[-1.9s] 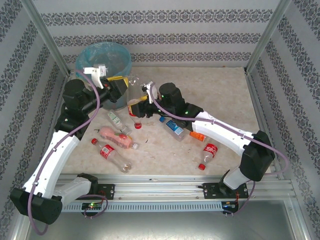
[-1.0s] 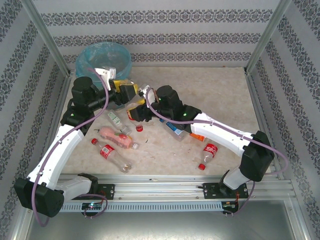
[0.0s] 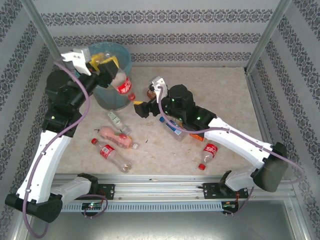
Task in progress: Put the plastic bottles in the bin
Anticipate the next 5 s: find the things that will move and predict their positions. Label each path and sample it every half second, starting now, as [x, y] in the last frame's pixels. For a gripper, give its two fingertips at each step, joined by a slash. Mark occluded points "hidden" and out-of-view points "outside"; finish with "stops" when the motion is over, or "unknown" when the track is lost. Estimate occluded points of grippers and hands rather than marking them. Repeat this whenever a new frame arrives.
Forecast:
clear cola bottle with red label: [118, 77] [103, 50] [104, 69] [106, 76] [108, 76] [109, 78] [110, 78] [113, 83] stops
robot's left gripper: [103, 56]/[115, 58] [85, 28]/[100, 29] [91, 49]/[102, 49] [102, 61]/[111, 61] [94, 46]/[105, 46] [96, 56]/[112, 56] [107, 46]/[113, 47] [124, 65]/[127, 65] [119, 65]/[127, 66] [101, 44]/[114, 45] [141, 101]/[150, 105]
robot's right gripper: [135, 102]/[150, 90] [140, 104]/[156, 92] [143, 106]/[159, 94] [141, 107]/[157, 97] [141, 108]/[156, 98] [140, 108]/[156, 98] [139, 109]/[155, 100] [139, 110]/[154, 100] [138, 110]/[154, 101] [138, 111]/[153, 101] [165, 126]/[181, 120]

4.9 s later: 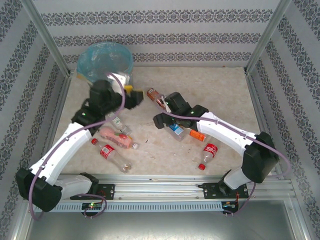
water bottle with blue label: [173, 128] [173, 128] [170, 128] [169, 125] [167, 118] [166, 108] [162, 101] [158, 97] [149, 87] [118, 55] [105, 52]
bottle with orange label: [196, 135] [197, 134] [198, 128] hidden hidden hidden [198, 128] stops
robot's left gripper: [132, 87]/[142, 91] [157, 114]/[165, 120] [152, 108]/[162, 114] [146, 98]/[158, 104] [160, 87]/[169, 95] [159, 84]/[166, 86] [155, 80]/[160, 81] [151, 81]/[154, 82] [141, 65]/[145, 65] [93, 25]/[99, 24] [89, 38]/[94, 38]
robot's right gripper: [157, 120]/[173, 113] [171, 135]/[186, 130] [169, 135]/[178, 131] [166, 135]/[173, 131] [165, 127]/[172, 124] [163, 115]/[170, 112] [160, 111]/[167, 107] [156, 110]/[163, 106] [151, 107]/[168, 98] [152, 104]/[170, 94] [154, 103]/[172, 93]

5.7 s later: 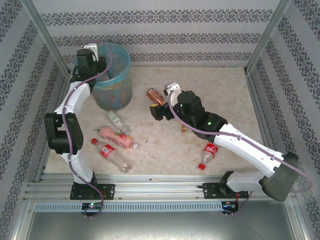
water bottle with blue label: [106, 71] [106, 71] [107, 71] [111, 68] stops
clear cola bottle with red label: [210, 151] [210, 151] [210, 151] [210, 151] [210, 151] [210, 151] [210, 151] [210, 151] [211, 150] [213, 149] [216, 143]
robot's left gripper: [97, 60]/[101, 59] [98, 59]/[102, 59] [98, 59]/[103, 59] [88, 47]/[100, 46] [103, 38]/[116, 38] [151, 81]/[161, 86] [173, 110]/[180, 117] [177, 111]/[184, 118] [179, 108]/[187, 116] [180, 108]/[188, 115] [189, 97]/[197, 104]
robot's right gripper: [153, 105]/[170, 96] [151, 106]/[168, 97] [150, 106]/[167, 97] [150, 106]/[167, 98] [152, 106]/[169, 98] [170, 106]/[187, 102] [208, 126]/[225, 135] [213, 138]/[227, 150] [210, 139]/[222, 149] [213, 139]/[219, 145] [218, 135]/[224, 140]

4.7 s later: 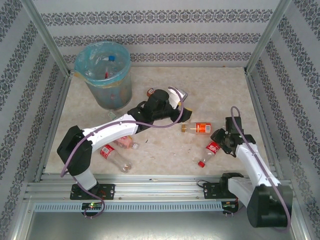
clear cola bottle with red label: [214, 148] [218, 139] [214, 133] [199, 126] [180, 116] [169, 112] [161, 111] [155, 112] [152, 112] [151, 112] [143, 100]
robot's left gripper: [183, 104]/[191, 111] [191, 93]/[200, 101] [199, 86]/[207, 94] [184, 85]/[191, 92] [158, 79]/[165, 82] [150, 78]/[157, 81] [151, 82]/[157, 85] [143, 81]/[151, 85] [145, 83]/[153, 87] [147, 86]/[153, 88] [138, 78]/[145, 81]
robot's right gripper: [215, 137]/[221, 143] [219, 132]/[225, 136] [215, 124]/[221, 128] [199, 118]/[204, 120] [178, 108]/[183, 109] [165, 104]/[170, 104] [155, 104]/[159, 102] [149, 106]/[153, 103] [145, 106]/[149, 103] [144, 106]/[149, 103] [144, 104]/[156, 97]

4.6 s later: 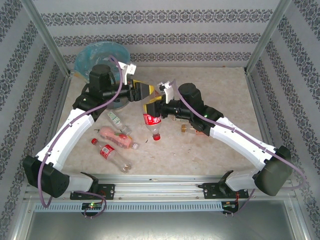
clear cola bottle with red label: hidden hidden [110, 84] [110, 84] [110, 84] [112, 85] [114, 86] [119, 88] stops
water bottle with blue label: [111, 68] [111, 68] [111, 68] [111, 68] [113, 69] [117, 70] [122, 72] [128, 76] stops
clear cola bottle with red label: [151, 112] [141, 97] [108, 55] [93, 49] [98, 59] [105, 60] [111, 60] [116, 65] [118, 69] stops
bin with blue liner: [106, 74] [106, 74] [106, 74] [106, 74] [106, 74] [108, 75] [111, 76] [116, 78] stops
robot's left gripper: [147, 85]/[153, 88] [131, 71]/[139, 74] [85, 34]/[99, 34] [73, 26]/[86, 24] [86, 43]/[97, 42] [90, 48]/[101, 48] [94, 41]/[104, 41] [107, 51]/[117, 53] stops
robot's right gripper: [144, 106]/[149, 102] [147, 102]/[161, 94] [158, 94]/[175, 86] [160, 95]/[176, 88] [153, 96]/[169, 89] [150, 96]/[165, 91] [149, 97]/[164, 91] [149, 97]/[164, 91] [149, 98]/[163, 93] stops

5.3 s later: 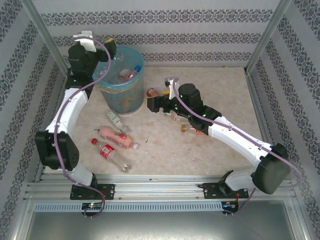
bottle with orange label: [198, 128] [198, 128] [198, 128] [198, 128] [194, 135] [193, 136] [193, 136] [193, 134] [188, 122] [173, 107] [163, 104]
robot's left gripper: [91, 40]/[111, 40] [92, 40]/[114, 41] [157, 68]/[171, 85] [169, 91]/[177, 109] [168, 89]/[176, 108] [163, 85]/[174, 102] [158, 83]/[170, 100] [154, 82]/[168, 97] [150, 76]/[164, 86] [159, 80]/[167, 85] [165, 84]/[168, 87]
robot's right gripper: [148, 99]/[162, 94] [152, 97]/[167, 93] [194, 113]/[210, 116] [192, 116]/[205, 120] [189, 125]/[203, 129] [182, 133]/[198, 136] [182, 138]/[198, 140] [187, 139]/[197, 140] [186, 130]/[195, 131] [166, 115]/[173, 112] [159, 114]/[166, 109]

